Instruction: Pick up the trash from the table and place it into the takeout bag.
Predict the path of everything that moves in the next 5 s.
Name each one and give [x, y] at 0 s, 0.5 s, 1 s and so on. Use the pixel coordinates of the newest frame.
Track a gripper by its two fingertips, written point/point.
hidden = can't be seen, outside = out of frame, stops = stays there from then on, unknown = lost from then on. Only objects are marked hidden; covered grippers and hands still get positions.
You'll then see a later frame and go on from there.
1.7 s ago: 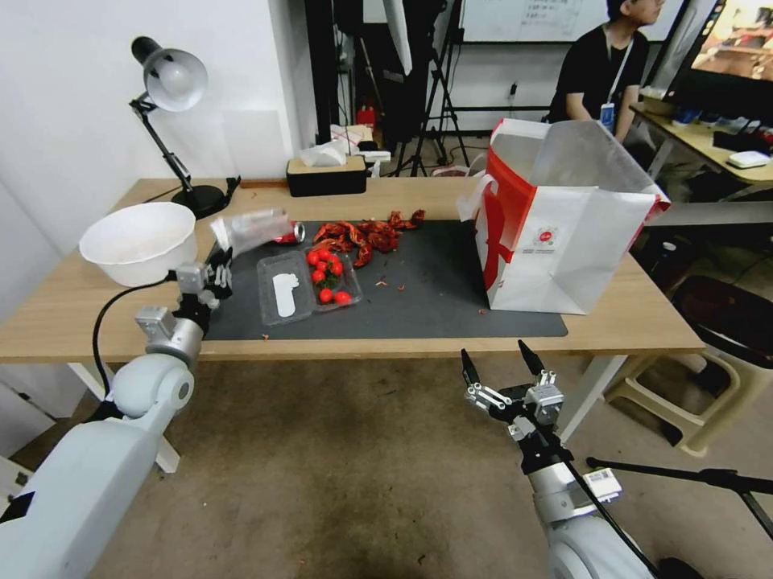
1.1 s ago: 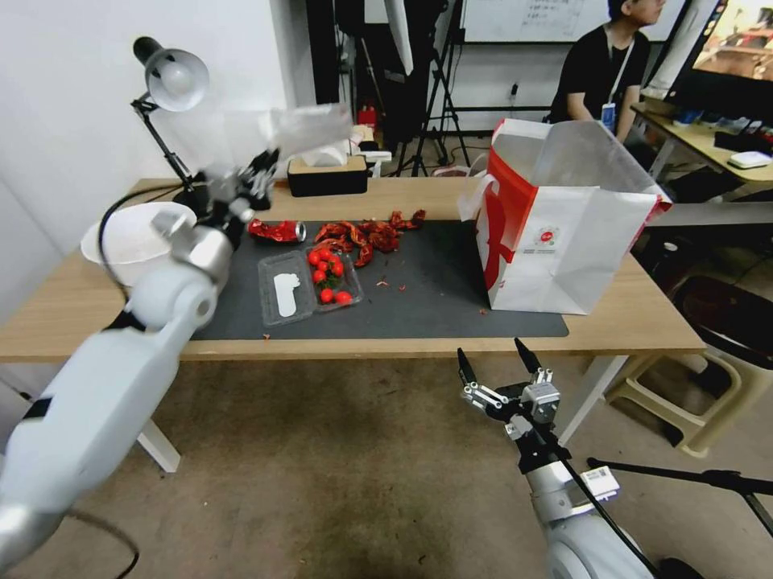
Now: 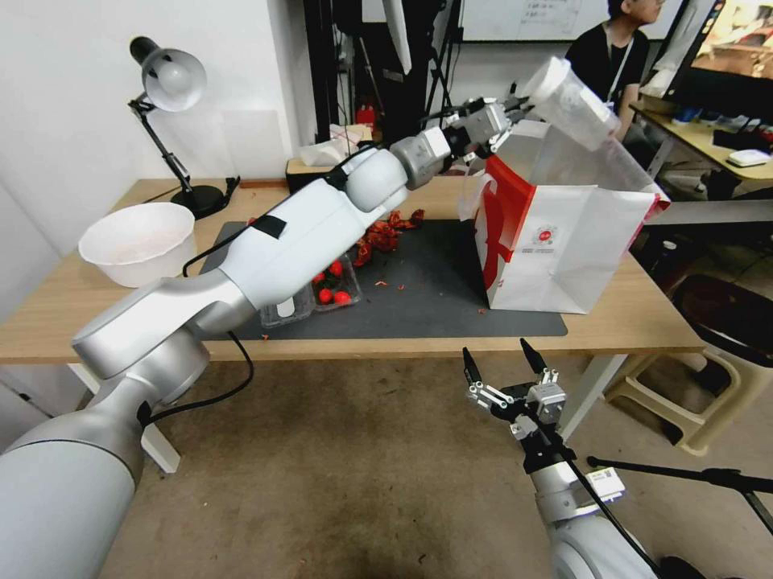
robot's left gripper: [535, 99]/[536, 103] [529, 102]/[540, 131] [464, 116]/[506, 153] [319, 158]/[373, 164] [245, 221]/[303, 225] [226, 290]/[285, 290] [206, 332]/[268, 327] [214, 351]/[274, 346] [219, 304]/[277, 303] [242, 214]/[290, 240] [267, 200]/[289, 244]

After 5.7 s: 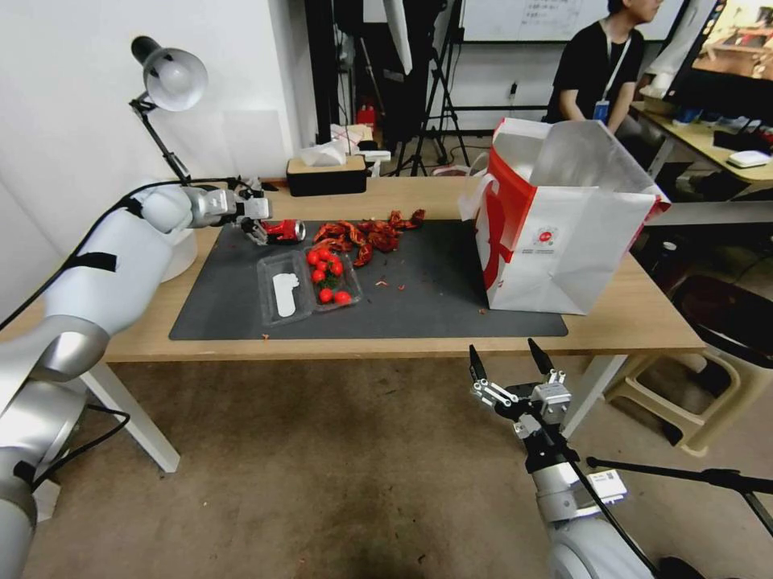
crushed red soda can: [277, 230] [277, 230] [277, 230] [277, 230] [277, 227] [289, 206] [364, 159] [510, 84] [551, 119] [565, 157] [553, 180]
robot's left gripper: [276, 190]/[282, 233] [279, 193]/[283, 235] [267, 197]/[271, 238] [270, 203]/[271, 239] [269, 217]/[270, 231] [276, 209]/[277, 212] [362, 149]/[363, 152] [502, 89]/[504, 91] [553, 119]/[556, 125] [539, 129]/[558, 164] [513, 131]/[539, 179]

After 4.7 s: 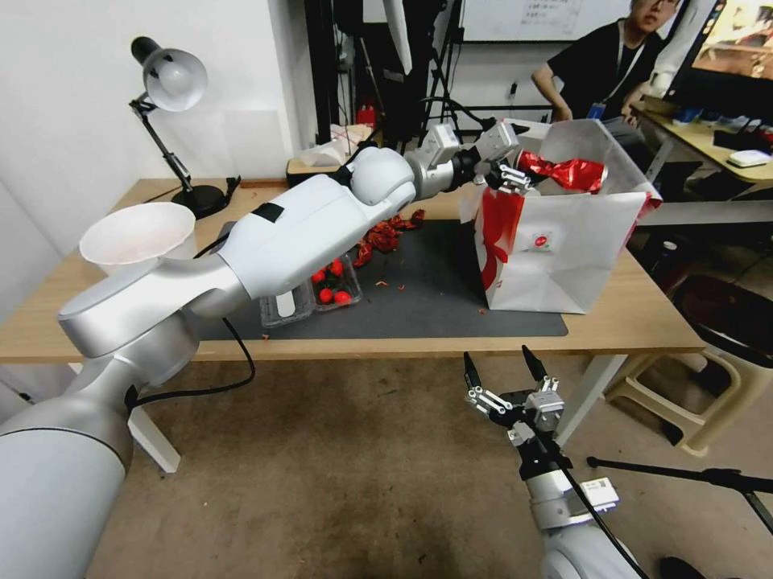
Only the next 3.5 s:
crushed red soda can: [563, 172] [547, 185] hidden hidden hidden hidden hidden hidden
robot's left gripper: [529, 130]/[552, 175] [511, 123]/[538, 170] [511, 104]/[544, 150] [465, 123]/[514, 148] [283, 178]/[339, 185] [255, 205]/[312, 210] [225, 241]/[285, 243] [219, 321]/[278, 320]

